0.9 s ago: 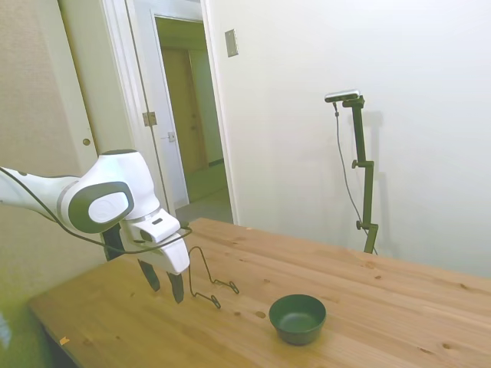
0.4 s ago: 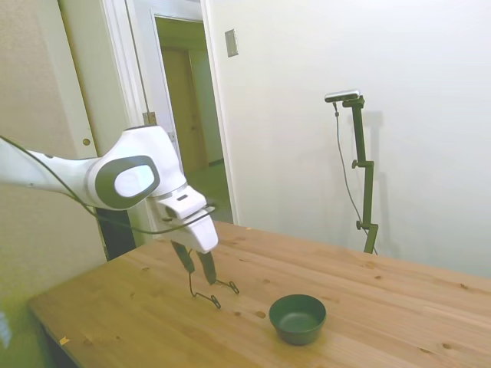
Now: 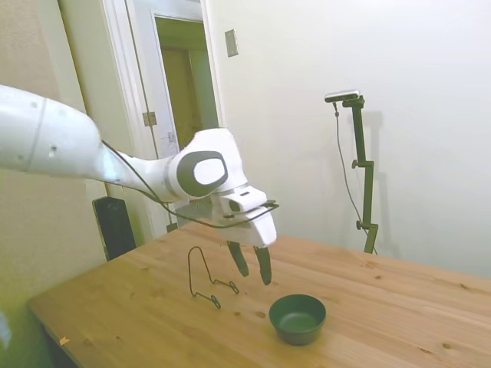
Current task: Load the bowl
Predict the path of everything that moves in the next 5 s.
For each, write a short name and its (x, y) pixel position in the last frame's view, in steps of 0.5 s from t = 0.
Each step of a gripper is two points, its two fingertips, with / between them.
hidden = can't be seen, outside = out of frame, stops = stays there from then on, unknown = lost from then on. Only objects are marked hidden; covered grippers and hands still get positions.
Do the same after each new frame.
dark green bowl: (298, 319) (298, 319) (298, 319) (298, 319) (298, 319) (298, 319) (299, 314) (262, 289) (220, 259) (219, 256) (210, 259)
gripper: (263, 279)/(243, 272) (285, 286)/(265, 280) (299, 291)/(272, 288) (294, 304)/(267, 300) (293, 306)/(270, 301) (289, 304)/(277, 301) (282, 302)/(281, 302) (250, 280)/(250, 280) (201, 241)/(201, 241) (206, 235)/(206, 235) (200, 237)/(200, 237)

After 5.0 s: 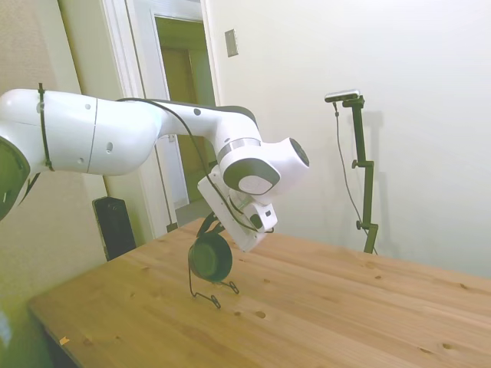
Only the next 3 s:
dark green bowl: (210, 258) (206, 268) (205, 272) (212, 273) stops
gripper: (201, 237)/(201, 237) (197, 247)/(197, 247) (195, 254)/(195, 254) (202, 254)/(202, 254) (197, 251)/(197, 251) (200, 256)/(200, 256) (201, 256)/(201, 256)

